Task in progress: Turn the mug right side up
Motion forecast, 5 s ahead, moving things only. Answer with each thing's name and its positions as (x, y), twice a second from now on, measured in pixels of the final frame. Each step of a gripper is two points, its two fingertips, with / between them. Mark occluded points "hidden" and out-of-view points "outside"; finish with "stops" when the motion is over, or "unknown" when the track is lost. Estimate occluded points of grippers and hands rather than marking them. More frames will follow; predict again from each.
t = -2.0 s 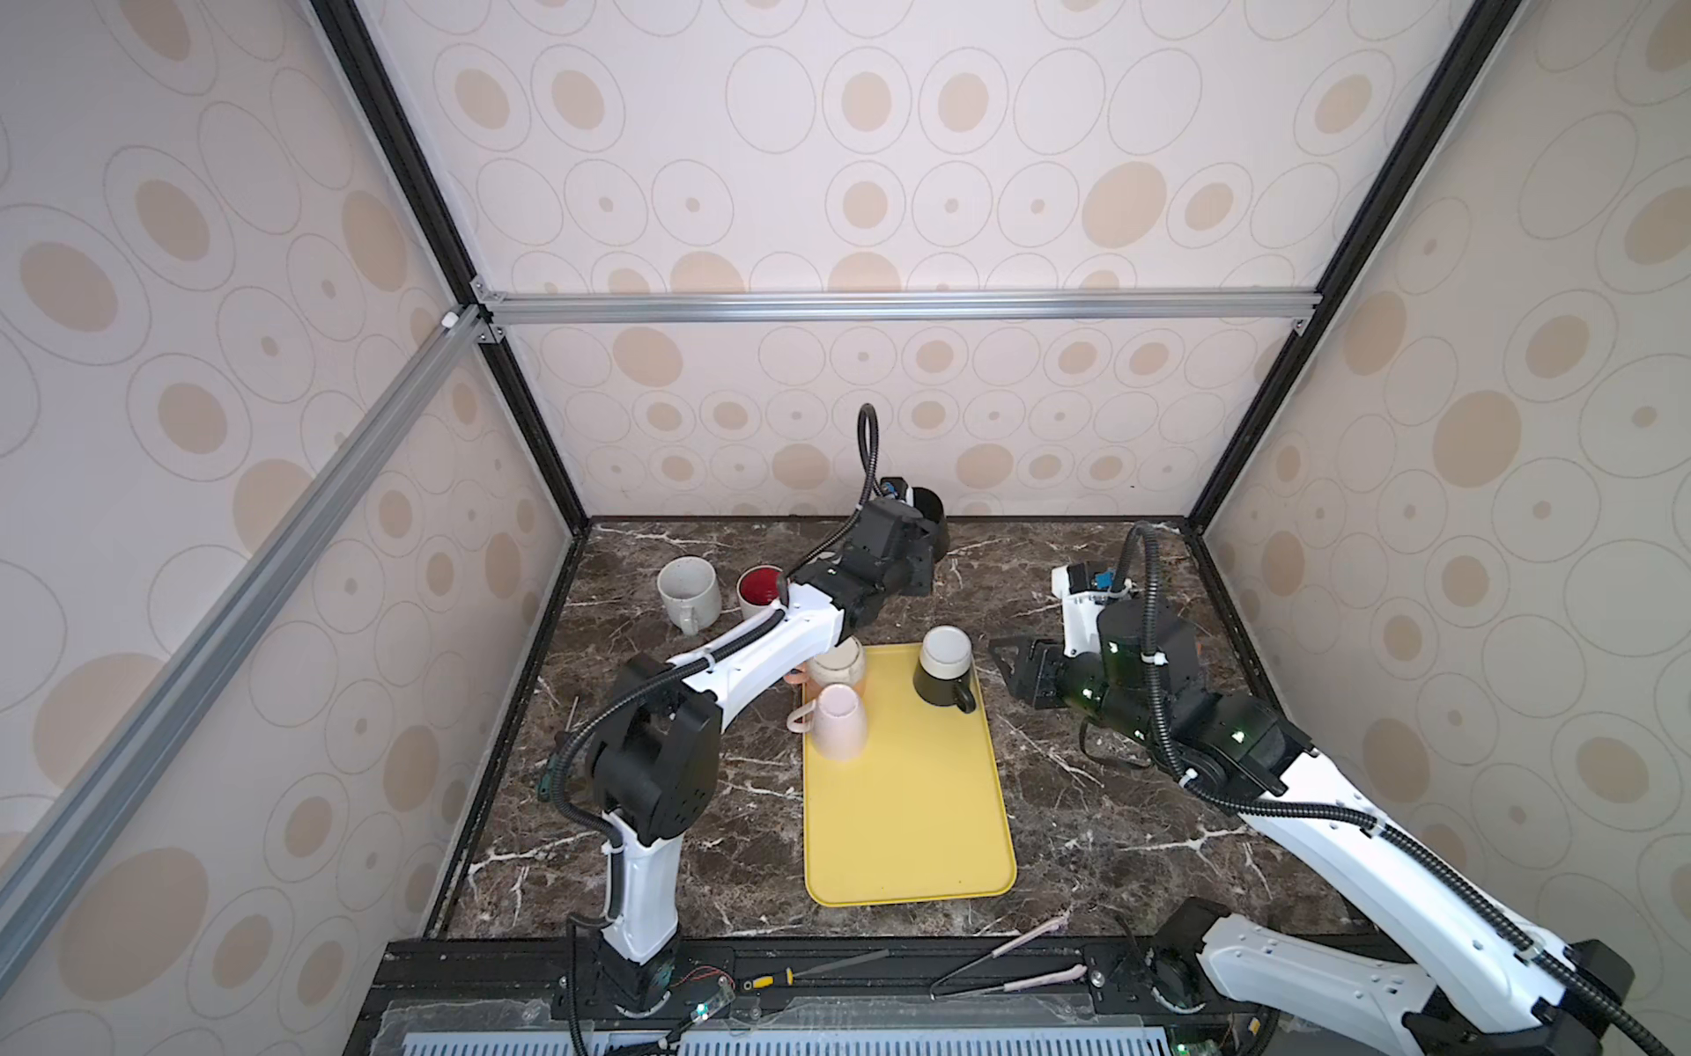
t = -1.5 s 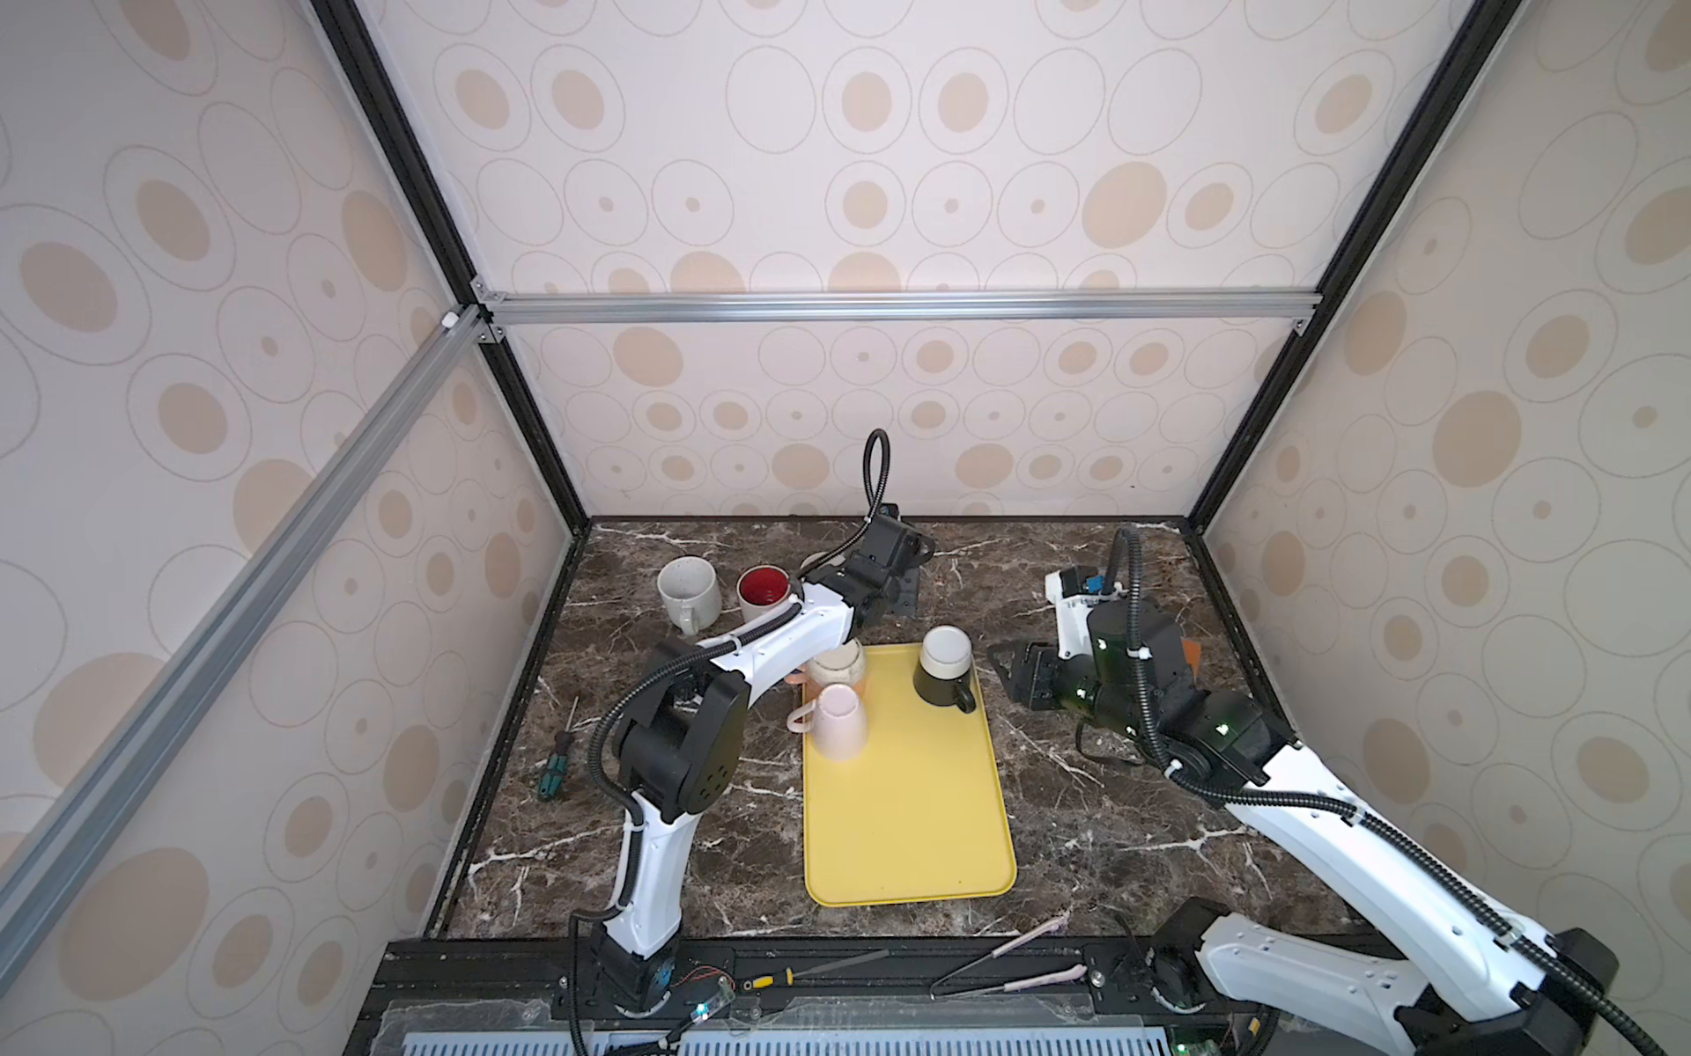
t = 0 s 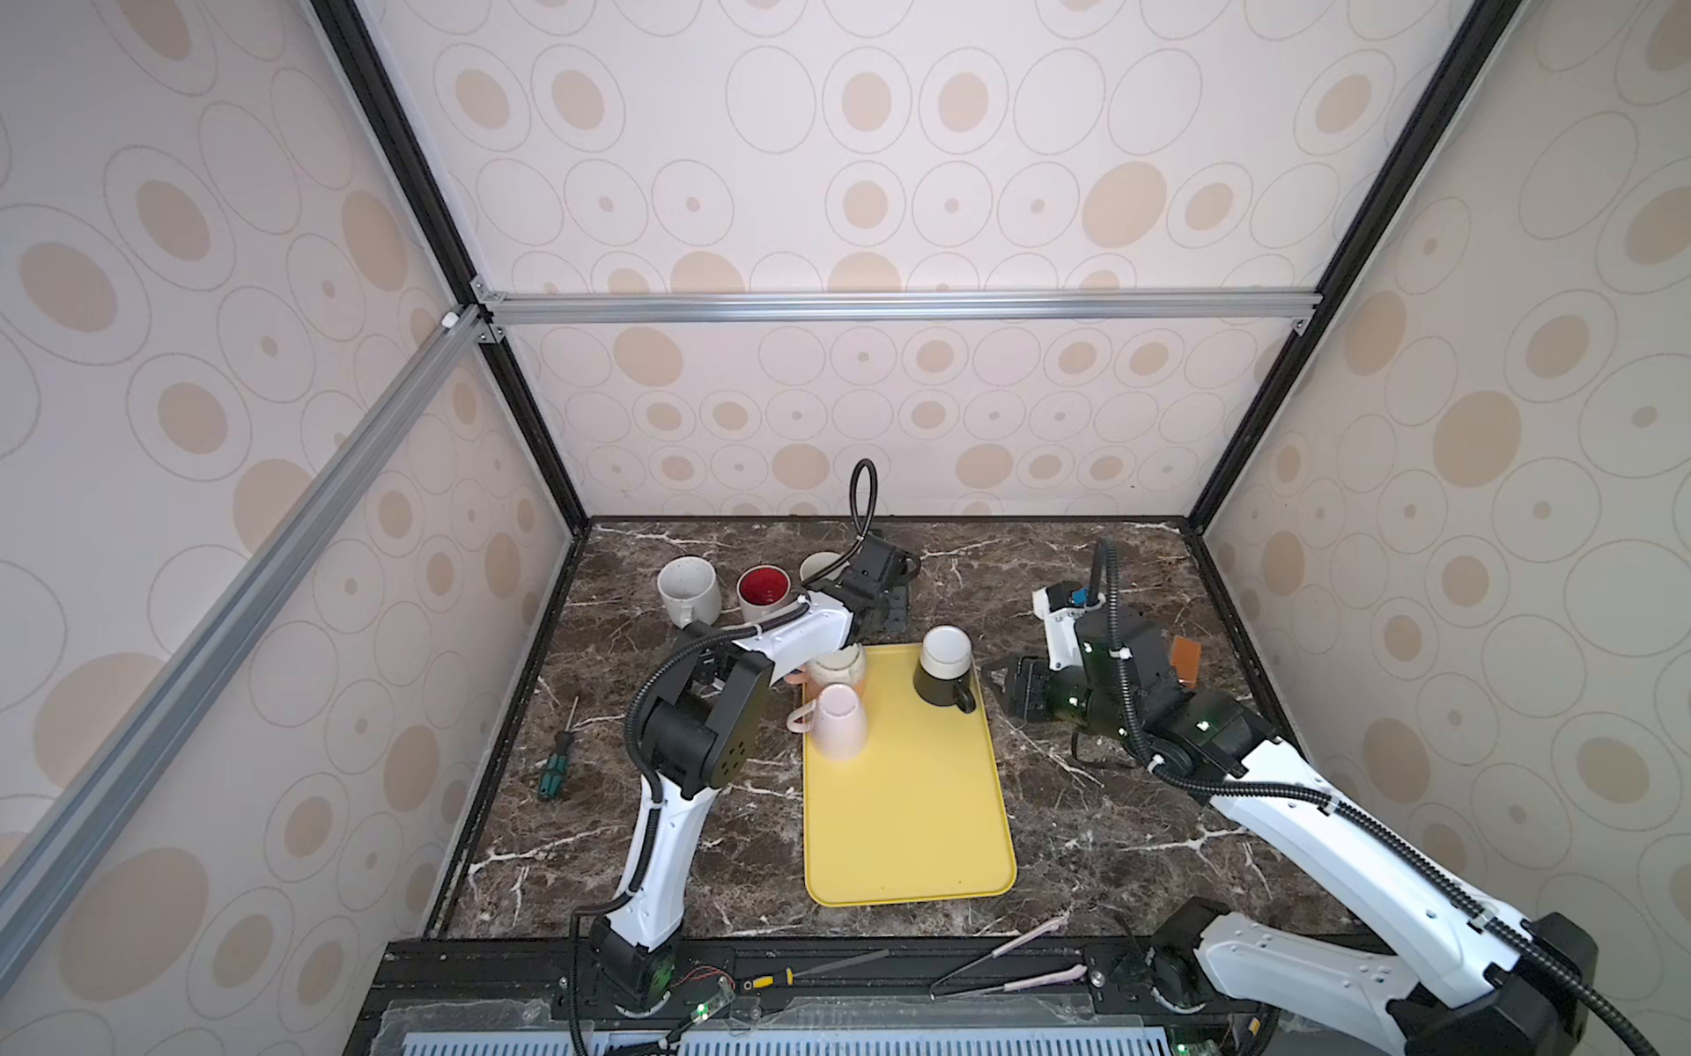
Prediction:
robot's left gripper: (880, 603)/(888, 602) (877, 600)/(893, 599) (862, 598)/(904, 596) (843, 554)/(905, 553) (848, 544)/(916, 546) (806, 605)/(874, 610) (801, 647)/(861, 651) (770, 643)/(825, 639) (744, 688)/(799, 679) (751, 684)/(805, 677) (762, 700)/(811, 694)
robot's right gripper: (985, 670)/(1016, 669) (982, 674)/(1013, 673) (978, 676)/(1010, 675) (973, 673)/(1004, 669) (970, 671)/(1000, 666) (977, 688)/(1009, 680) (976, 695)/(1004, 686) (964, 689)/(987, 680) stops

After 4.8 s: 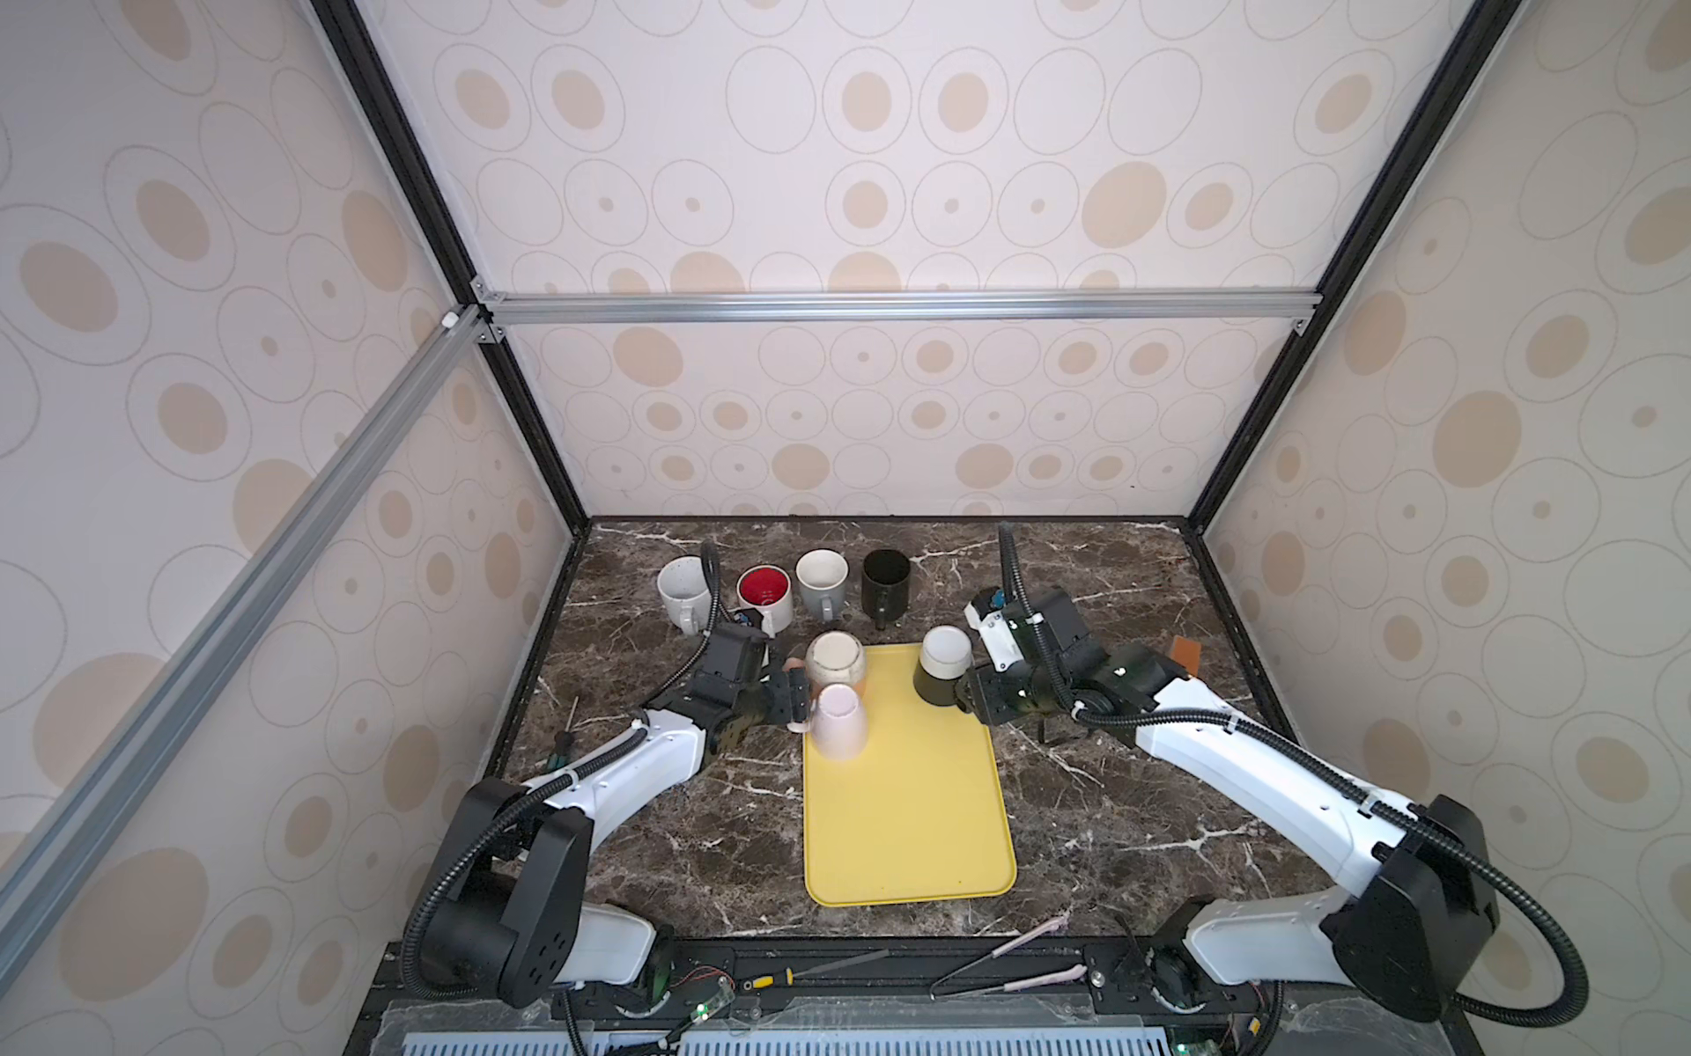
pink mug: (835, 721) (851, 730) (853, 731) (853, 731) (853, 731) (857, 731) (861, 729) (863, 727) (859, 728) (873, 663) (888, 615)
robot's left gripper: (758, 691)/(809, 684) (773, 719)/(821, 715) (759, 695)/(812, 696) (790, 701)/(841, 729) (807, 718)/(847, 747) (822, 733)/(857, 761) (835, 743)/(857, 761) (842, 747)/(853, 756) (843, 746)/(849, 750) (857, 693)/(863, 697) (882, 649)/(886, 651)

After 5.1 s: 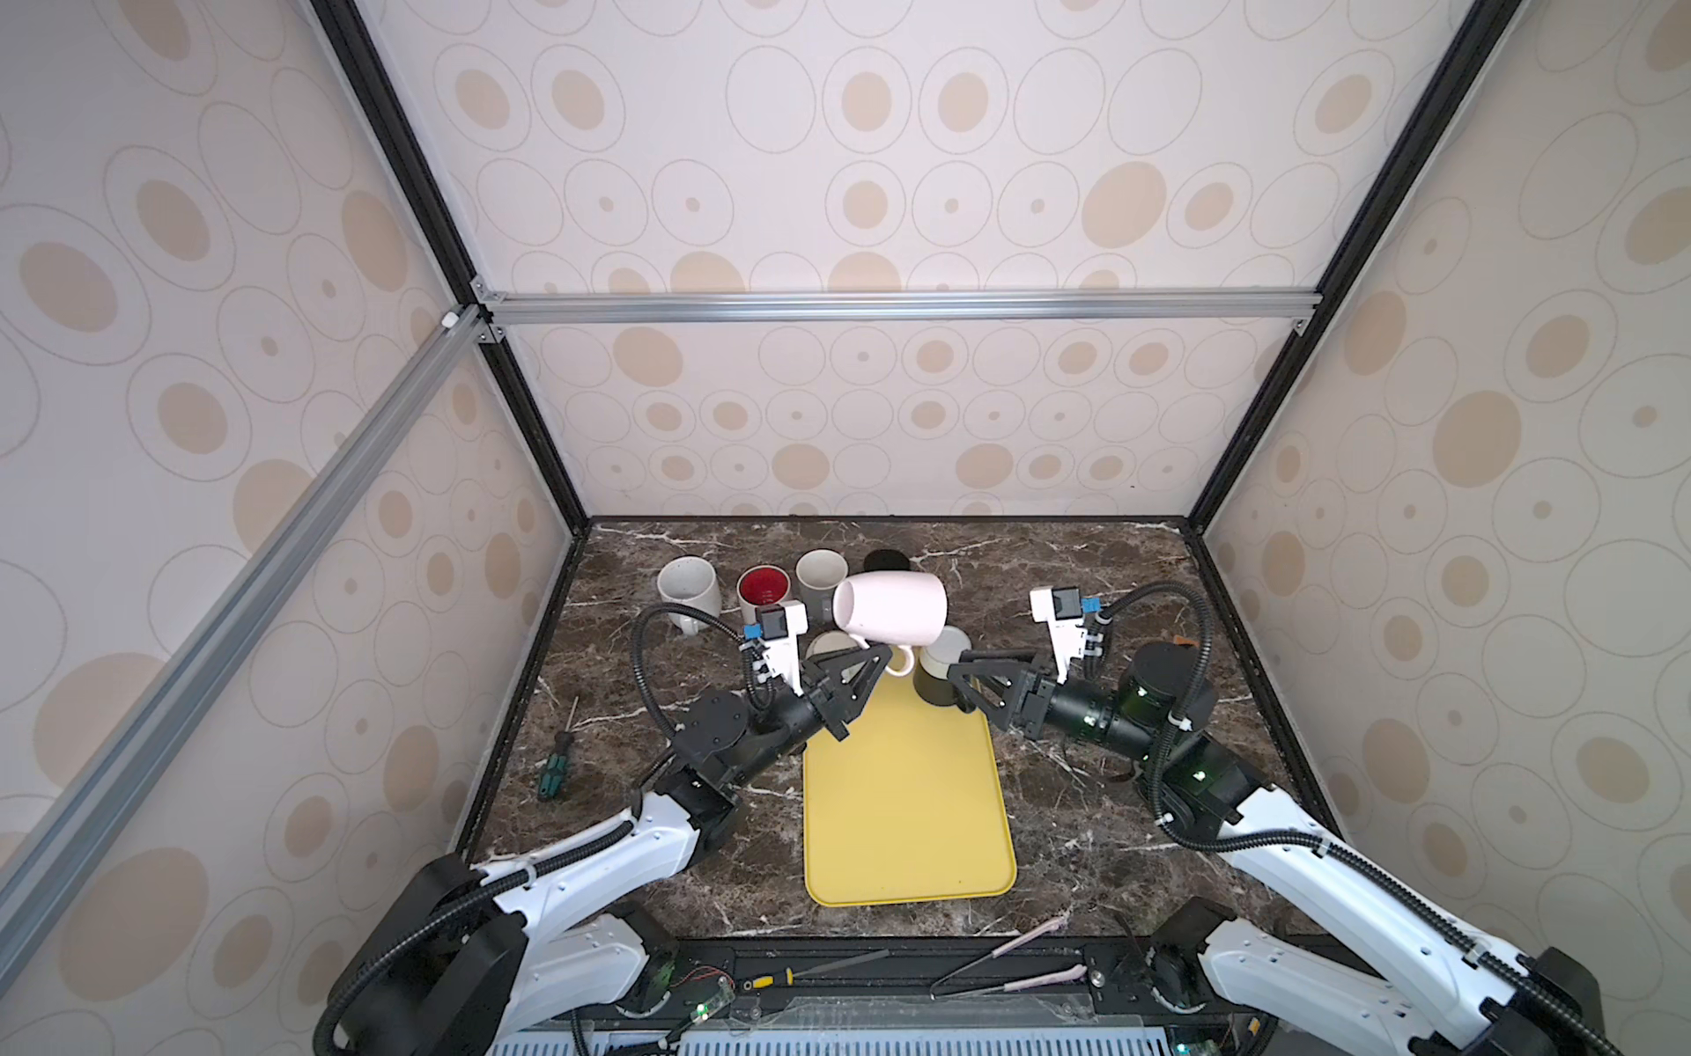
pink mug: (890, 610) (895, 603) (906, 595) (913, 588) (922, 555) (938, 496) (949, 534) (947, 562) (944, 580) stops
robot's left gripper: (885, 649)/(889, 651) (894, 643)/(895, 644) (906, 635)/(907, 637) (923, 633)/(924, 635) (870, 627)/(894, 636) (735, 633)/(805, 638) (740, 628)/(814, 627) (741, 633)/(815, 633) (751, 641)/(823, 644) stops
robot's right gripper: (951, 672)/(961, 660) (942, 649)/(947, 641) (931, 646)/(936, 641) (928, 635)/(928, 634) (928, 615)/(929, 615) (942, 537)/(948, 537) (956, 559)/(963, 559) (949, 591)/(956, 590) (948, 600)/(955, 599) (947, 604)/(954, 604) (934, 600)/(957, 598)

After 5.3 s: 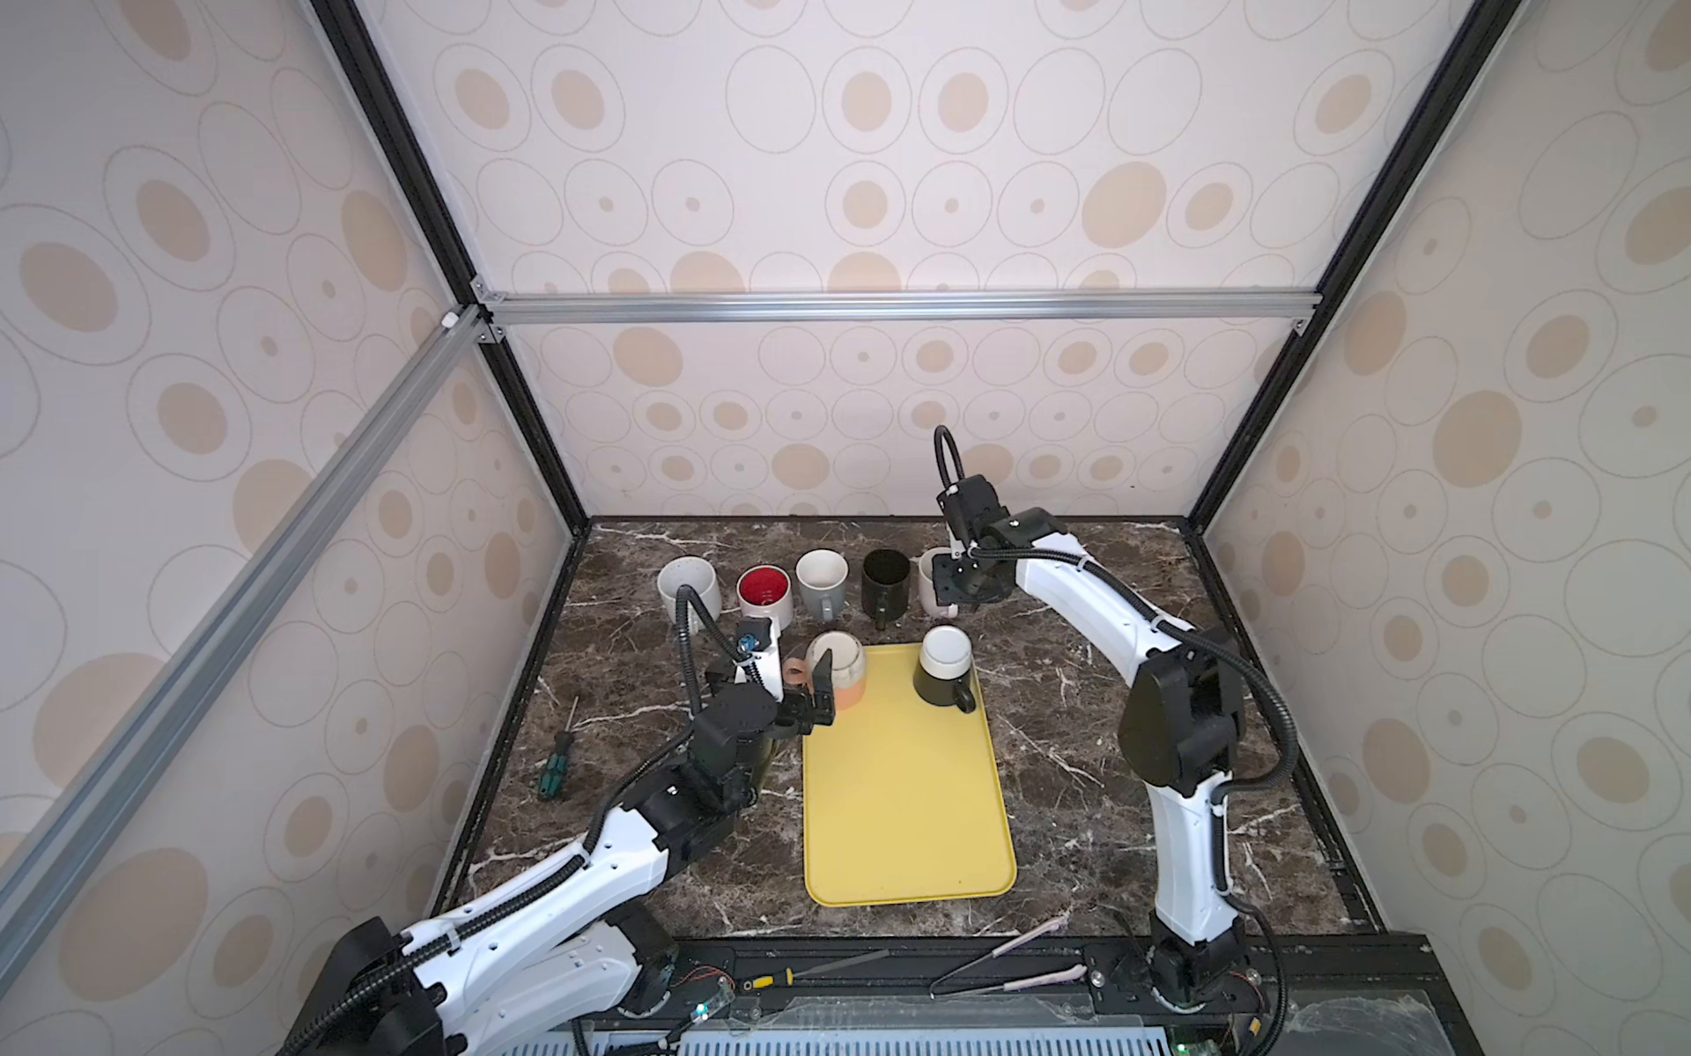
black mug with white base: (943, 668) (943, 668) (943, 668) (943, 668) (943, 668) (943, 668) (944, 667) (947, 669) (946, 667) (947, 611) (961, 570)
robot's left gripper: (756, 648)/(828, 652) (775, 656)/(844, 664) (772, 648)/(834, 651) (774, 657)/(834, 659) (775, 658)/(833, 660) (781, 664)/(838, 666) (787, 668)/(842, 669) (792, 671)/(845, 672) (812, 680)/(853, 678) (853, 665)/(889, 670) (883, 646)/(898, 654)
robot's right gripper: (937, 592)/(965, 590) (940, 610)/(974, 604) (950, 668)/(979, 660) (950, 688)/(976, 680) (951, 694)/(975, 685) (953, 692)/(974, 685) (951, 690)/(965, 685) (953, 689)/(960, 687) (955, 697)/(962, 695) (953, 640)/(960, 639) (967, 602)/(971, 604)

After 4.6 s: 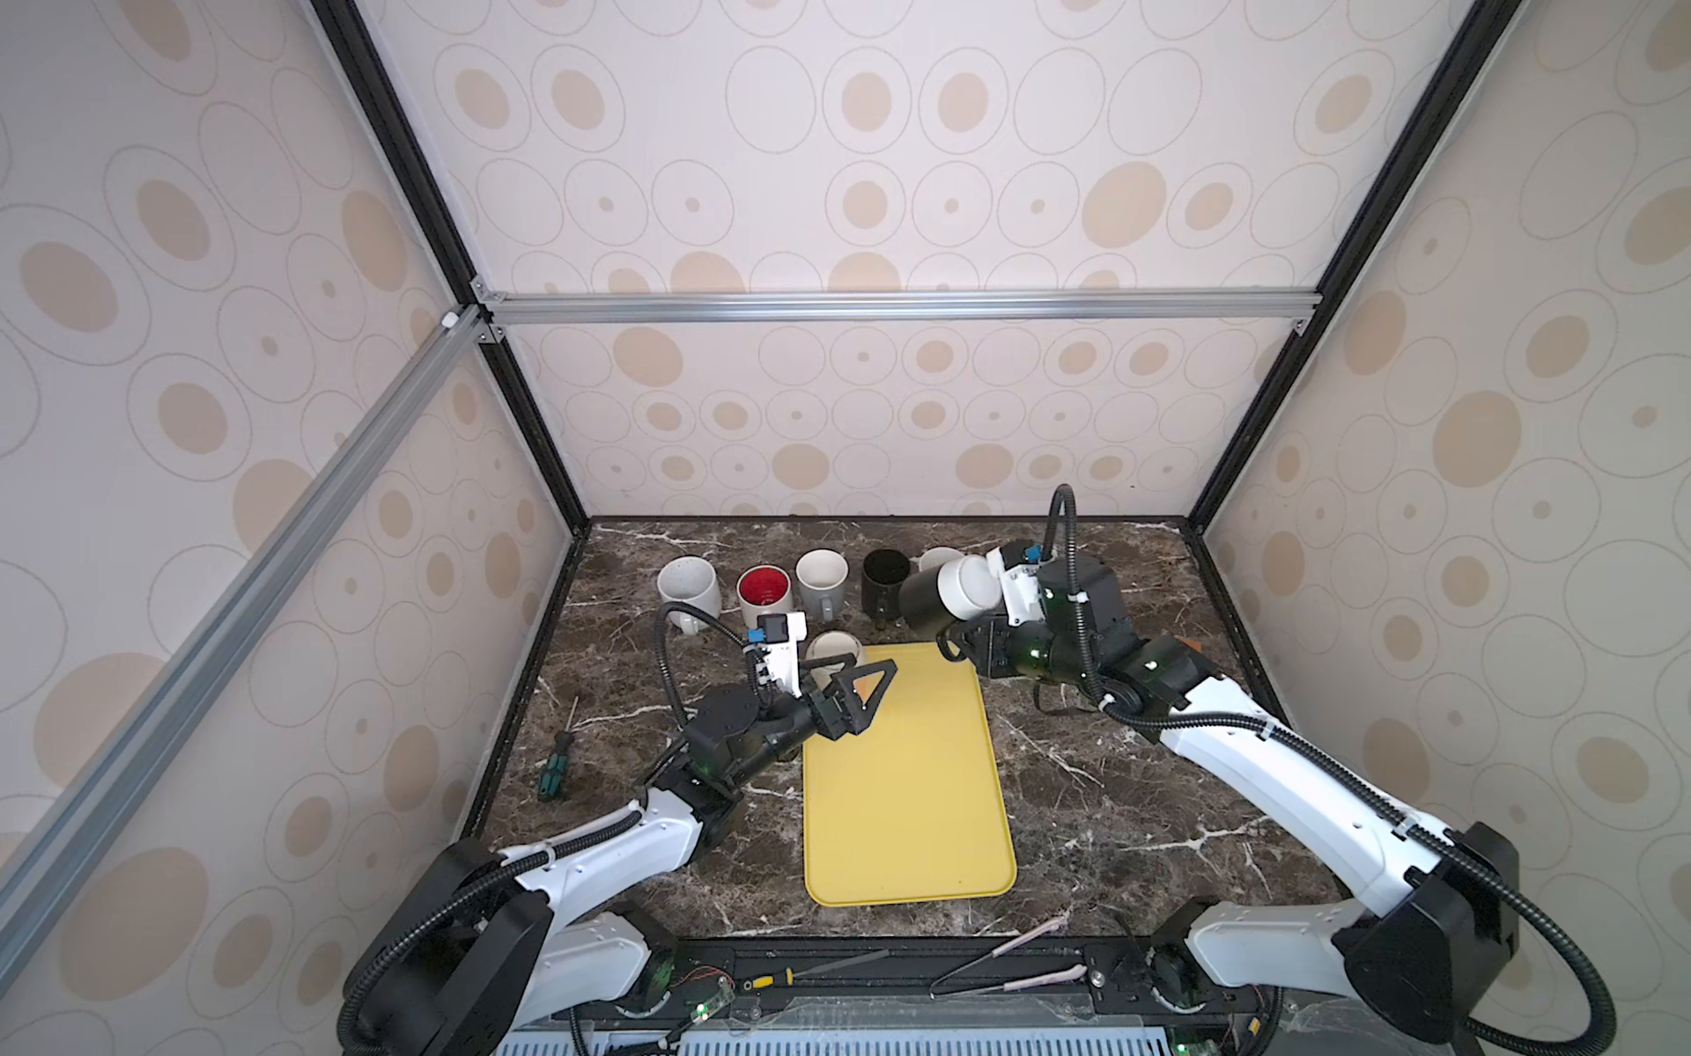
black mug with white base: (948, 599) (964, 562) (944, 564) (928, 567) (924, 570) (935, 573) (954, 562) (972, 520) (1004, 544) (1006, 566) (1004, 582)
robot's left gripper: (861, 662)/(894, 667) (887, 644)/(898, 652) (911, 636)/(912, 632) (914, 617)/(913, 614) (917, 612)/(916, 611) (921, 613)/(920, 612) (936, 598)/(938, 597) (967, 554)/(973, 553) (1001, 572)/(1009, 573) (1009, 575)/(1016, 576) (999, 595)/(1007, 596)
robot's right gripper: (954, 633)/(960, 632) (962, 598)/(966, 600) (943, 589)/(945, 591) (927, 614)/(928, 615) (926, 611)/(928, 612) (922, 614)/(926, 616) (956, 639)/(979, 639) (1042, 664)/(1096, 677) (1083, 661)/(1142, 681) stops

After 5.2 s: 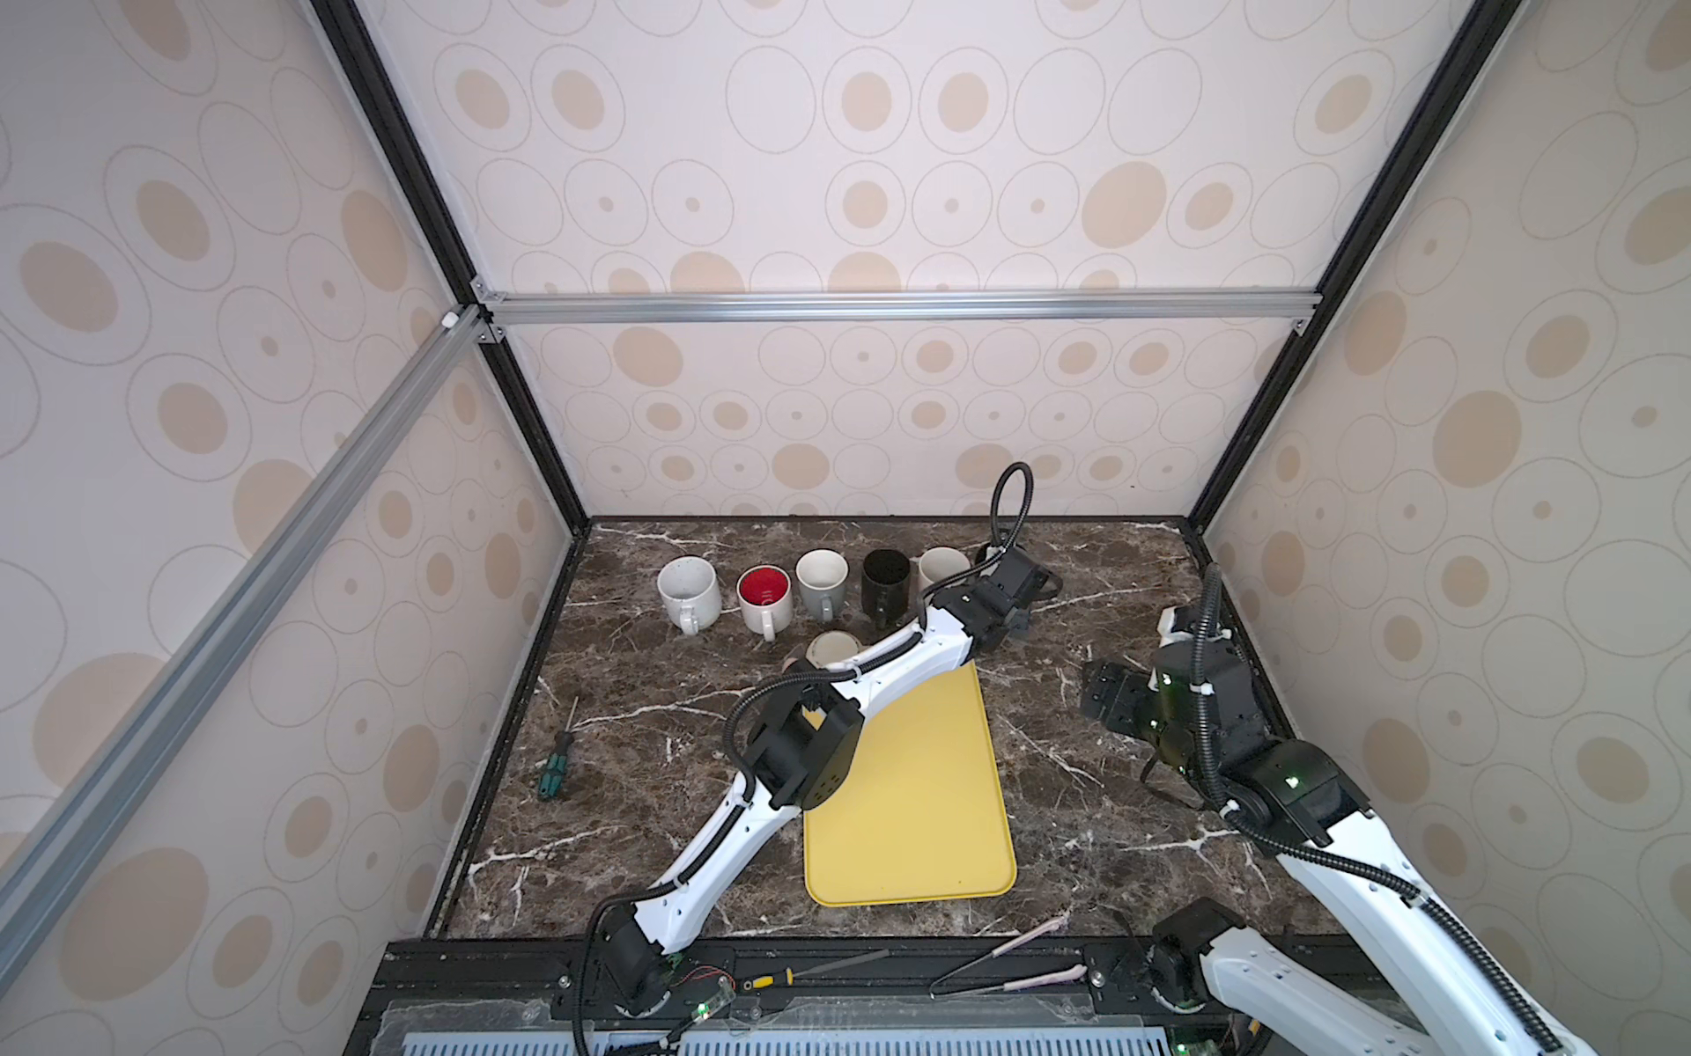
robot's left gripper: (998, 597)/(1005, 598) (998, 603)/(1006, 603) (997, 605)/(1004, 605) (995, 600)/(1010, 601) (983, 595)/(1019, 597) (966, 539)/(1012, 555) (814, 561)/(856, 594) (765, 651)/(788, 689) (776, 647)/(795, 687) (788, 664)/(802, 698) (803, 667)/(813, 690)
robot's right gripper: (1088, 667)/(1151, 685) (1086, 668)/(1149, 686) (1086, 670)/(1149, 687) (1086, 673)/(1149, 690) (1083, 679)/(1146, 692) (1052, 678)/(1105, 681) (1027, 698)/(1076, 681) (1025, 700)/(1072, 676) (1032, 691)/(1082, 671) stops

